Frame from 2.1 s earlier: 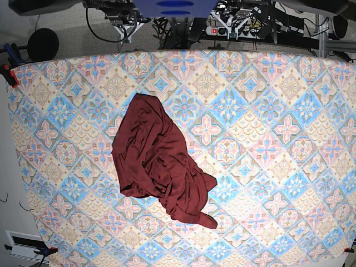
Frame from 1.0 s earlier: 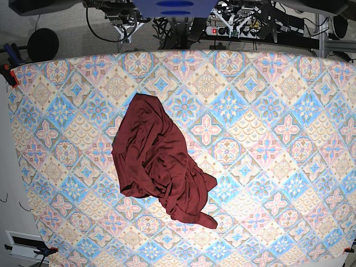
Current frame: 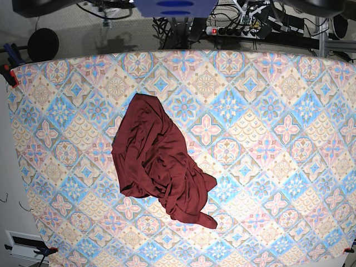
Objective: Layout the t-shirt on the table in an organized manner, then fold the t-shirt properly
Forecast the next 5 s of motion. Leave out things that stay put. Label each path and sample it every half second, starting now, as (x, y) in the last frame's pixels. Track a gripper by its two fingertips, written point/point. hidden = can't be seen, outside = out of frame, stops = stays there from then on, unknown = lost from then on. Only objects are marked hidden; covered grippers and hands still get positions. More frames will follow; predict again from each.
dark red t-shirt: (160, 163) (160, 163) (160, 163) (160, 163) (160, 163) (160, 163) (160, 163) (160, 162) (161, 162) (160, 164) (155, 169)
robot's left gripper: (244, 3)/(244, 3) (249, 3)/(249, 3) (256, 25)/(256, 25) (258, 62)/(258, 62) (258, 102)/(248, 100) (257, 107)/(247, 105) (257, 107)/(247, 105) (257, 107)/(247, 105) (256, 104)/(247, 102) stops
robot's right gripper: (111, 2)/(111, 2) (77, 1)/(77, 1) (50, 33)/(50, 33) (70, 75)/(70, 75) (103, 122)/(101, 122) (130, 139)/(119, 140) (128, 136)/(116, 137) (119, 133)/(107, 133) (132, 123)/(121, 123) (126, 124)/(126, 124) (89, 129)/(88, 128)

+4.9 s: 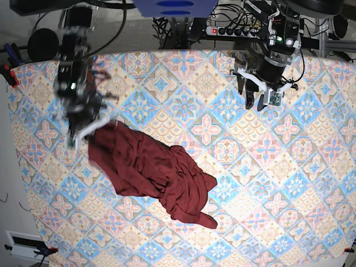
dark red t-shirt: (155, 170) (152, 164) (155, 163) (155, 164) (153, 163) (152, 162) (154, 160) (167, 151) (192, 132) (196, 129) (195, 127)
robot's left gripper: (256, 104)/(247, 102) (257, 104)/(247, 102) (258, 117)/(248, 115) (245, 144)/(236, 141) (221, 166)/(212, 163) (204, 166)/(192, 162) (192, 158)/(191, 157) (235, 141)/(234, 141) (261, 95)/(261, 94) (271, 86)/(270, 86) (270, 82)/(270, 82)
robot's right gripper: (94, 135)/(94, 135) (61, 127)/(60, 127) (95, 94)/(95, 94) (104, 106)/(103, 106) (89, 100)/(89, 100) (92, 102)/(84, 99) (93, 106)/(85, 103) (92, 119)/(84, 116) (116, 118)/(107, 117) (134, 138)/(125, 138) (139, 157)/(128, 158)

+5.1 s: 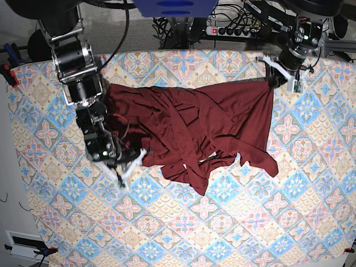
dark red t-shirt: (195, 127) (199, 124) (201, 122) (193, 131) (183, 168) (173, 199) (161, 204) (151, 200) (150, 199) (150, 199) (157, 200)
robot's left gripper: (271, 80)/(270, 80) (278, 72)/(278, 72) (278, 72)/(278, 72) (278, 84)/(278, 84) (277, 131)/(277, 131) (286, 158)/(286, 158) (280, 159)/(279, 159) (242, 184)/(231, 185) (231, 176)/(220, 180) (220, 178)/(209, 182) (221, 188)/(221, 188)
robot's right gripper: (139, 152)/(128, 153) (144, 153)/(132, 154) (172, 147)/(153, 152) (159, 153)/(158, 153) (127, 228)/(126, 228) outside (98, 206)/(97, 206) (92, 161)/(91, 161) (92, 163)/(91, 163) (93, 166)/(91, 166) (93, 159)/(92, 159)

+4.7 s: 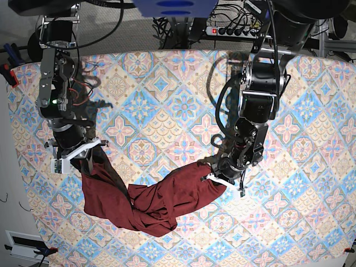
dark red t-shirt: (150, 199) (161, 200) (196, 180) (196, 137) (194, 137) (192, 136) (192, 136) (192, 136) (198, 145) (205, 164) (210, 200)
robot's left gripper: (209, 177)/(208, 178) (254, 212)/(254, 212) (317, 213)/(316, 213) (332, 144)/(331, 144) (309, 113)/(309, 113) (329, 131)/(322, 135) (261, 176)/(250, 176) (231, 172)/(230, 172) (284, 194)/(283, 194) (315, 217)/(314, 217) (330, 249)/(329, 249)
robot's right gripper: (92, 166)/(91, 166) (92, 162)/(91, 162) (72, 162)/(71, 161) (46, 150)/(45, 149) (63, 154)/(62, 154) (62, 154)/(61, 153) (64, 157)/(63, 157) (66, 152)/(65, 152) (66, 153)/(65, 153) (66, 177)/(64, 176) (69, 223)/(68, 223)

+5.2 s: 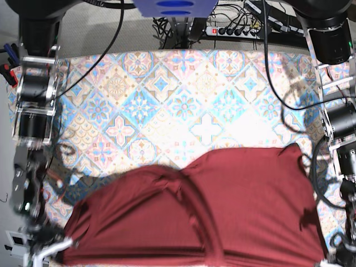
dark red t-shirt: (212, 215) (200, 249) (207, 184) (206, 171) (204, 167) stops
robot's left gripper: outside outside (312, 165)/(312, 165) (317, 121)/(316, 121) (318, 117)/(308, 119) (313, 147)/(304, 150) (246, 150)/(234, 149) (232, 136)/(228, 136) (239, 131)/(239, 131) (240, 138)/(224, 137) (222, 132)/(219, 131)
robot's right gripper: (63, 252)/(62, 252) (55, 257)/(54, 257) (94, 170)/(93, 170) (98, 127)/(96, 127) (88, 126)/(75, 126) (118, 153)/(103, 156) (132, 162)/(118, 166) (134, 166)/(120, 169) (150, 157)/(137, 164) (163, 146)/(151, 155) (164, 145)/(152, 154)

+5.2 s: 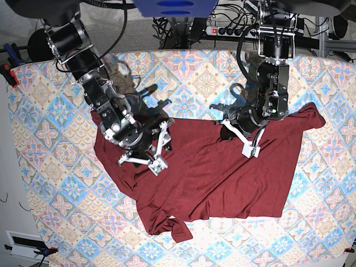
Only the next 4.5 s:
dark red t-shirt: (204, 167) (204, 167) (209, 164) (209, 164) (207, 164) (205, 165) (202, 165) (199, 162) (197, 159) (196, 157)
robot's left gripper: (224, 131)/(223, 131) (244, 124)/(243, 124) (286, 103)/(285, 103) (293, 106)/(292, 106) (299, 117)/(298, 117) (321, 127)/(320, 127) (351, 144)/(350, 144) outside (328, 108)/(327, 108) (321, 71)/(320, 71)
robot's right gripper: (166, 143)/(154, 152) (175, 112)/(165, 122) (176, 115)/(165, 125) (185, 123)/(179, 129) (176, 126)/(175, 127) (139, 126)/(138, 126) (126, 126)/(125, 127) (114, 124)/(113, 125) (169, 121)/(159, 132) (218, 132)/(209, 143)

